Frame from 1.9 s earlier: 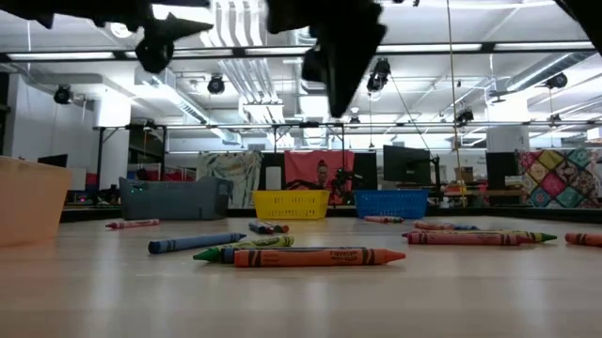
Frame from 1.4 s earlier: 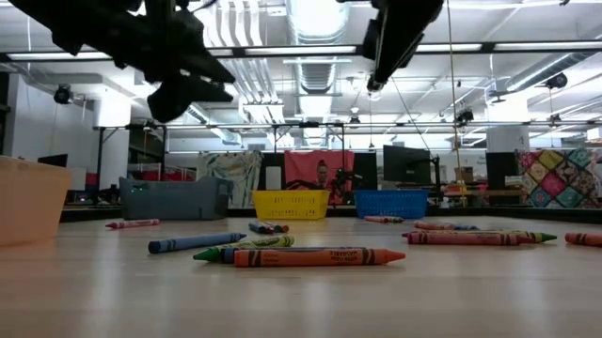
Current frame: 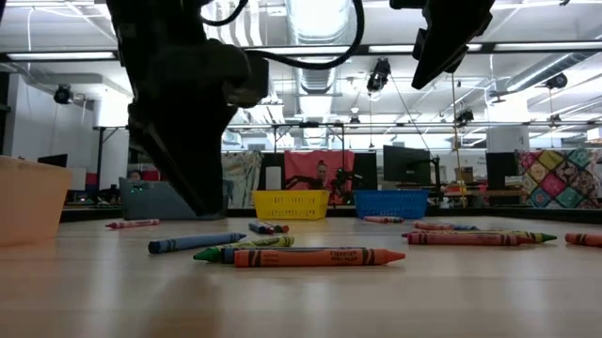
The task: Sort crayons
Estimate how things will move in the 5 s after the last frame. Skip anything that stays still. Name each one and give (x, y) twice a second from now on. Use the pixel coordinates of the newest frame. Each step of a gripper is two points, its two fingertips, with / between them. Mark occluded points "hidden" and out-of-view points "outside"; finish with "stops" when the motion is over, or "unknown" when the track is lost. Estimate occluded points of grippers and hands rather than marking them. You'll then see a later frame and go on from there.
blue crayon: (198, 243) (198, 243) (203, 220) (212, 117) (195, 135) (179, 152) (173, 165) (182, 172) hidden hidden hidden
robot's left gripper: (204, 211)/(215, 210) (200, 252)/(207, 258) (206, 237)/(207, 237) (219, 119)/(219, 119) (218, 114)/(218, 114) (194, 144)/(194, 144) (166, 165)/(166, 165) (181, 172)/(181, 172) (179, 193)/(179, 193) (182, 199)/(183, 199) (181, 199)/(183, 199)
robot's right gripper: (420, 82)/(418, 86) (418, 79)/(416, 83) (413, 76)/(411, 80) (402, 69)/(401, 73) (373, 56)/(371, 59) (348, 87)/(348, 88) (350, 108)/(351, 109) stops

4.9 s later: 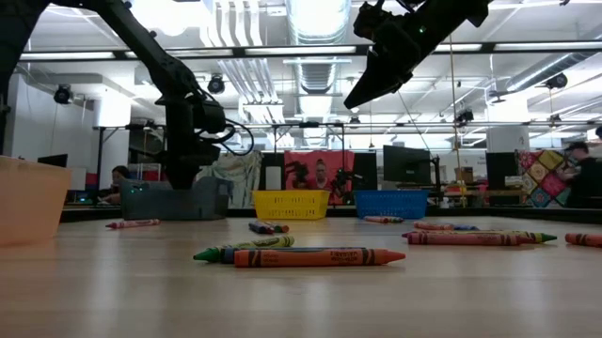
red crayon: (384, 220) (384, 220) (384, 220) (384, 220) (384, 220) (384, 220) (384, 220) (382, 220) (378, 220) (369, 210) (351, 173)
robot's left gripper: (181, 199)/(183, 199) (183, 175)/(186, 175) (223, 101)/(226, 98) (243, 48)/(244, 43) stops
robot's right gripper: (348, 106)/(349, 107) (348, 106)/(349, 107) (345, 103)/(346, 105) (344, 126)/(347, 130) (362, 154)/(366, 156) (363, 189)/(367, 189) (373, 204)/(377, 203) (377, 221)/(380, 219) (376, 224)/(377, 223) (365, 208)/(365, 208) (347, 162)/(347, 162)

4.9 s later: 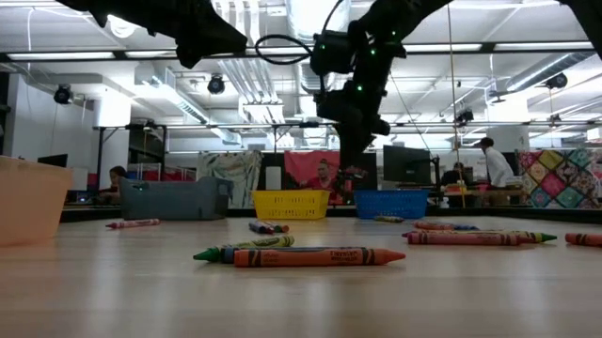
red crayon: (346, 174) (368, 171) (382, 170) hidden hidden hidden hidden hidden hidden hidden hidden
robot's left gripper: (245, 47)/(246, 42) (245, 47)/(246, 42) (245, 47)/(245, 43) (245, 47)/(245, 43) (245, 47)/(245, 43) (245, 47)/(245, 43) (245, 47)/(245, 43) (245, 47)/(245, 42) (243, 51)/(244, 46) (244, 45)/(245, 39) (244, 30)/(244, 22)
robot's right gripper: (347, 168)/(347, 168) (367, 160)/(367, 160) (389, 176)/(389, 176) (390, 192)/(390, 192) (389, 192)/(389, 192) (390, 191)/(390, 191) (390, 191)/(391, 189) (381, 154)/(384, 153) (369, 113)/(371, 115) (370, 97)/(371, 101) (366, 99)/(366, 103)

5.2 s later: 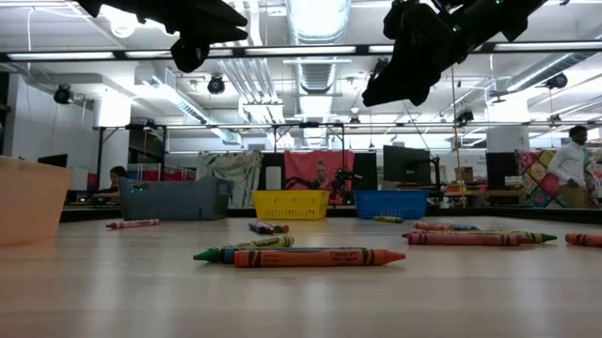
orange crayon: (596, 240) (596, 240) (596, 240) (596, 240) (596, 240) (596, 240) (596, 240) (599, 242) (581, 186) (427, 104) (234, 24)
robot's left gripper: (245, 34)/(245, 25) (265, 77)/(266, 70) (282, 73)/(282, 66) (282, 70)/(282, 65) (281, 68)/(281, 64) (269, 49)/(269, 43) (254, 16)/(253, 10) outside outside outside outside
robot's right gripper: (366, 99)/(366, 103) (384, 122)/(387, 127) (460, 176)/(463, 180) (569, 178)/(575, 181) outside outside outside outside outside (383, 73)/(383, 73) outside

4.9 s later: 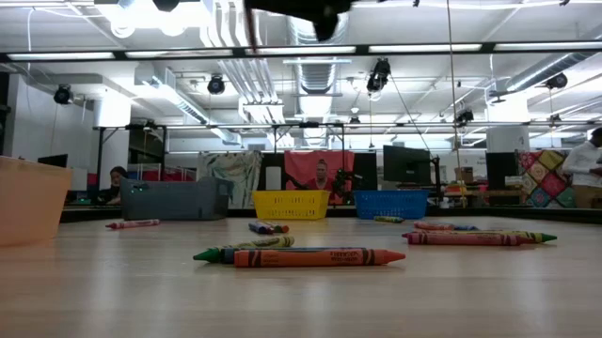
orange crayon: (251, 26) (124, 11) hidden hidden hidden hidden hidden hidden hidden hidden hidden
robot's left gripper: outside outside outside outside outside outside outside (196, 61)/(198, 54) (168, 141)/(170, 139) (160, 182)/(163, 183) (148, 195)/(152, 198)
robot's right gripper: (251, 5)/(251, 5) outside outside outside outside outside outside/(4, 71) (231, 78)/(227, 83) (375, 125)/(368, 131) (389, 83)/(381, 89) (399, 65)/(392, 71)

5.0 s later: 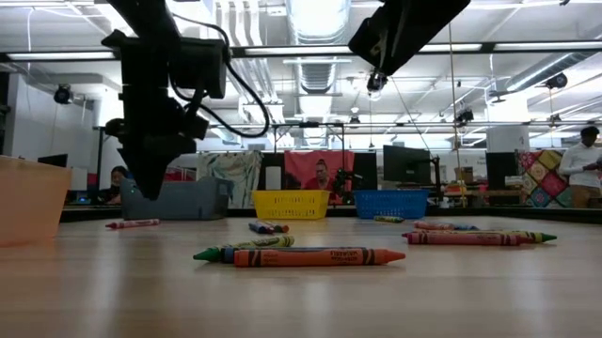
red crayon: (133, 223) (133, 223) (133, 223) (133, 223) (133, 223) (133, 223) (177, 187) (256, 121) (307, 123) (351, 141) (371, 154)
robot's left gripper: (148, 195)/(152, 198) (140, 201)/(144, 204) (144, 200)/(154, 206) (137, 214)/(147, 220) (137, 222)/(146, 227) (142, 224)/(143, 224) (183, 185)/(183, 185) (264, 114)/(264, 114) (321, 87)/(321, 87) (360, 131)/(360, 131) (363, 162)/(363, 162)
robot's right gripper: (399, 65)/(392, 71) (413, 54)/(405, 61) (415, 47)/(407, 54) (416, 48)/(408, 55) (415, 48)/(408, 55) (417, 48)/(409, 56) (438, 30)/(431, 38) (415, 11)/(409, 16) (414, 19)/(409, 23) (414, 19)/(410, 23) (418, 32)/(414, 36)

